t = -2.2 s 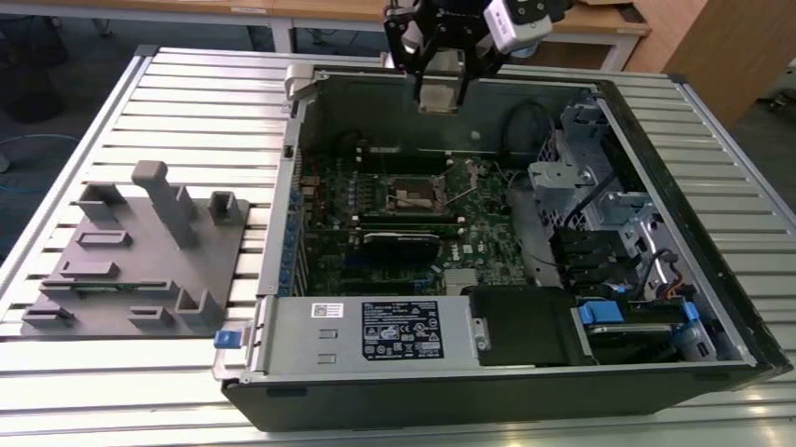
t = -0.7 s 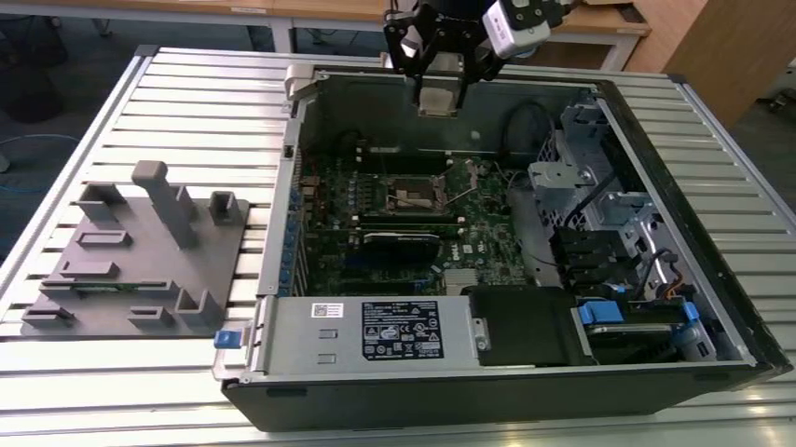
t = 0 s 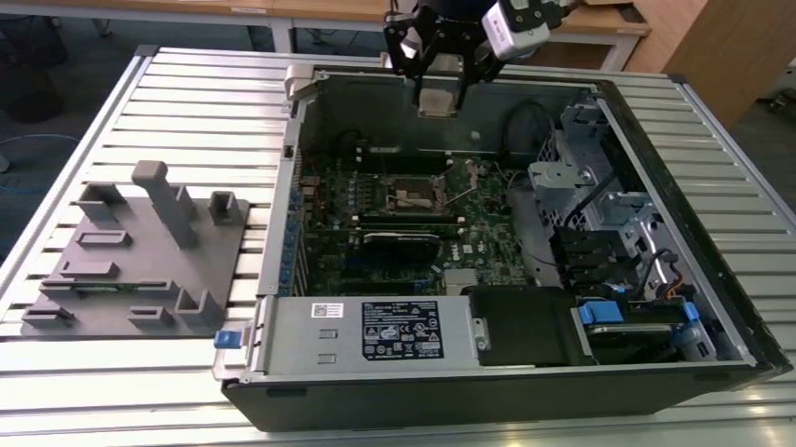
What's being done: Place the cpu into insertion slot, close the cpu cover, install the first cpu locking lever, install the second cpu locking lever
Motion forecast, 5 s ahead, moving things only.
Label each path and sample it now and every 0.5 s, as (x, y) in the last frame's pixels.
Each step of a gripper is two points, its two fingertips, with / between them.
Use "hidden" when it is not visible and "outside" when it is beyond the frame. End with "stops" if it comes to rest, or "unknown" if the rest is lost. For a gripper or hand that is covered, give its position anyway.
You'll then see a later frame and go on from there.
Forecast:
silver cpu: (437, 103) (436, 105) (435, 106) (435, 109) (434, 111) (434, 113) (434, 116) (434, 118) (433, 121) stops
gripper: (453, 117)/(417, 115) (452, 118)/(417, 117) (452, 120)/(417, 118) (451, 122)/(416, 121) (451, 125)/(416, 123) (451, 126)/(416, 125) (450, 129)/(416, 127) (450, 131)/(416, 130) stops

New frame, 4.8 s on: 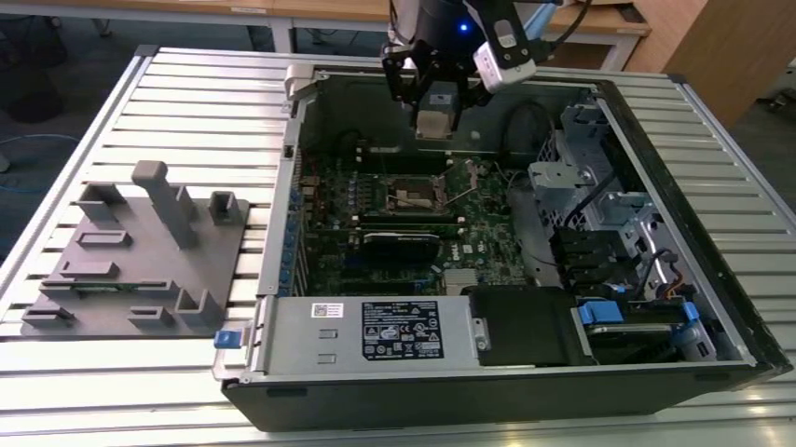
silver cpu: (433, 124) (433, 126) (433, 128) (433, 130) (433, 132) (433, 133) (432, 133) (432, 134) stops

